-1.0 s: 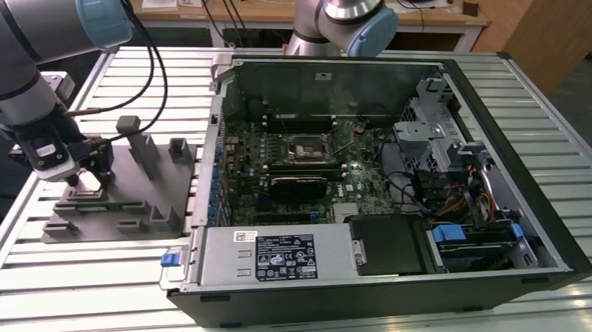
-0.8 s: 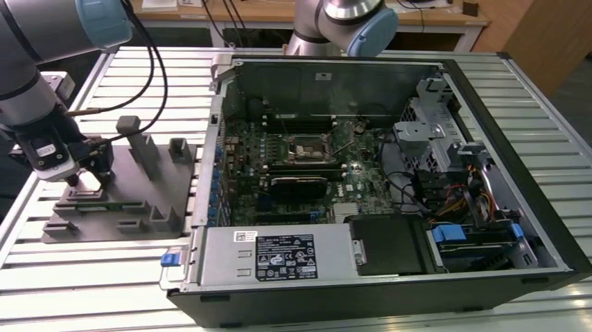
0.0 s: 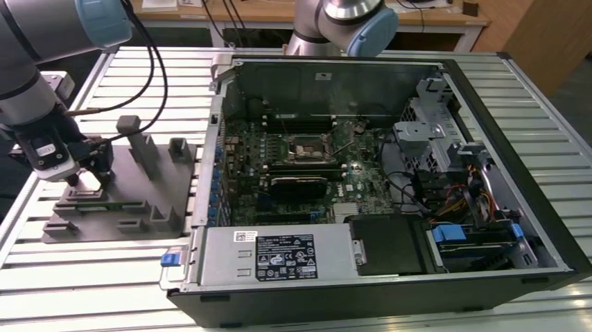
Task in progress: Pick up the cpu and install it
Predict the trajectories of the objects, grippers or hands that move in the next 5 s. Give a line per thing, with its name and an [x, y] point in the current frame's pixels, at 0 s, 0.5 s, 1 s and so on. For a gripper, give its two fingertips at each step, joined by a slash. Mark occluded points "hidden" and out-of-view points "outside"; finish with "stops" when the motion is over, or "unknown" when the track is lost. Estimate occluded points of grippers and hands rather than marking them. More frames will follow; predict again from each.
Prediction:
silver CPU chip: [86, 183] [85, 181] [83, 179] [82, 177] [80, 175] [79, 173] [78, 171] [76, 169] [75, 168] [73, 165] [71, 163]
gripper: [109, 186]/[83, 187] [107, 184]/[82, 186] [106, 183]/[80, 184] [105, 181]/[78, 182] [103, 179]/[77, 180] [102, 177]/[75, 178] [100, 175]/[73, 177] [100, 175]/[72, 176] [98, 173]/[71, 174] stops

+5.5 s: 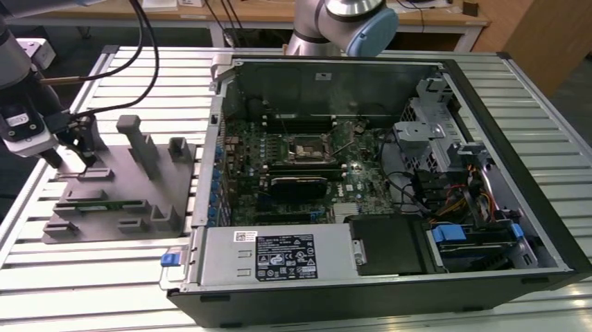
silver CPU chip: [70, 162] [69, 161] [68, 160] [67, 159] [66, 158] [66, 157] [65, 156] [64, 155] [62, 153] stops
gripper: [95, 169]/[67, 170] [94, 168]/[66, 169] [93, 167]/[65, 168] [92, 165]/[64, 166] [91, 164]/[63, 165] [90, 163]/[62, 164] [89, 161]/[60, 162] [88, 160]/[59, 161] [87, 159]/[58, 160] stops

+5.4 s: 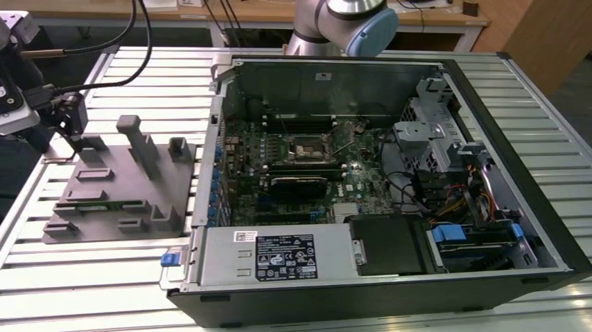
silver CPU chip: [59, 149] [57, 147] [56, 145] [54, 144] [52, 142] [50, 139] [48, 136] [46, 134] [45, 131] [43, 129] [40, 127]
gripper: [84, 155]/[55, 156] [83, 153]/[54, 154] [82, 152]/[52, 153] [81, 150]/[51, 151] [80, 148]/[49, 149] [77, 144]/[46, 145] [76, 142]/[45, 143] [74, 140]/[43, 141] [73, 138]/[41, 139] [71, 135]/[39, 136] [69, 133]/[37, 133]

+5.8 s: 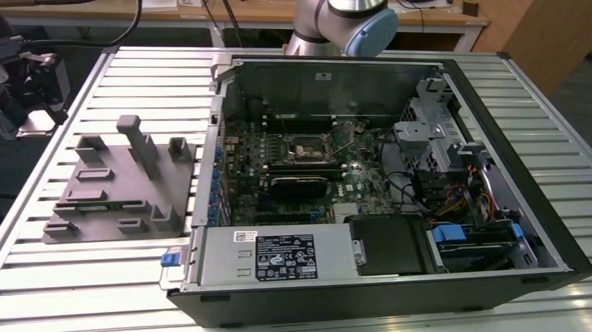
silver CPU chip: [37, 123] [35, 121] [33, 118] [32, 116] [30, 113] [28, 111] [26, 109] [25, 107] [23, 104] [22, 101] [20, 99]
gripper: [67, 129]/[34, 130] [65, 127]/[33, 128] [64, 125]/[31, 126] [63, 123]/[30, 124] [61, 121]/[28, 121] [60, 118]/[26, 119] [59, 116]/[25, 117] [57, 114]/[23, 115] [56, 112]/[21, 112] [54, 109]/[20, 110] [53, 107]/[19, 108]

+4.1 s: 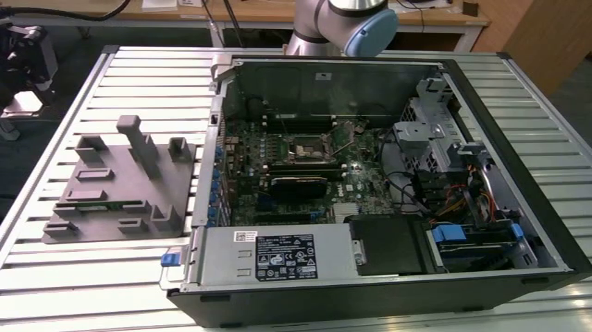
silver CPU chip: [23, 103] [22, 101] [20, 99] [18, 96] [17, 94] [16, 92] [15, 91] [14, 89] [11, 84] [9, 79] [6, 74]
gripper: [55, 111]/[21, 112] [54, 109]/[20, 110] [53, 107]/[18, 108] [52, 105]/[17, 106] [51, 103]/[16, 104] [50, 101]/[15, 102] [49, 99]/[14, 100] [48, 97]/[12, 98] [47, 95]/[11, 96] [45, 92]/[9, 92] [40, 86]/[4, 86]

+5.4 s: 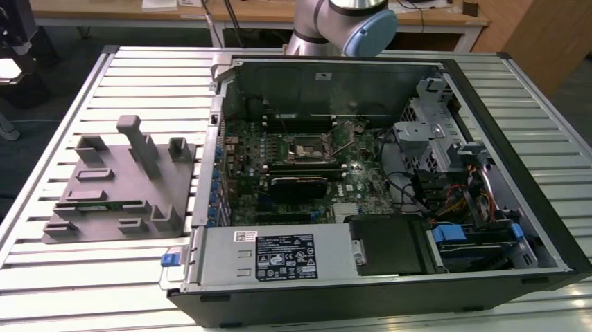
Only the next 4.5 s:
silver CPU chip: [4, 70] [2, 64] [1, 58] [0, 53] [0, 50] [0, 47] stops
gripper: [37, 80]/outside [33, 75]/outside [30, 69]/outside [26, 63]/outside [21, 57]/outside [21, 57]/outside [26, 57]/outside [30, 57]/outside [33, 57]/outside [37, 57]/outside

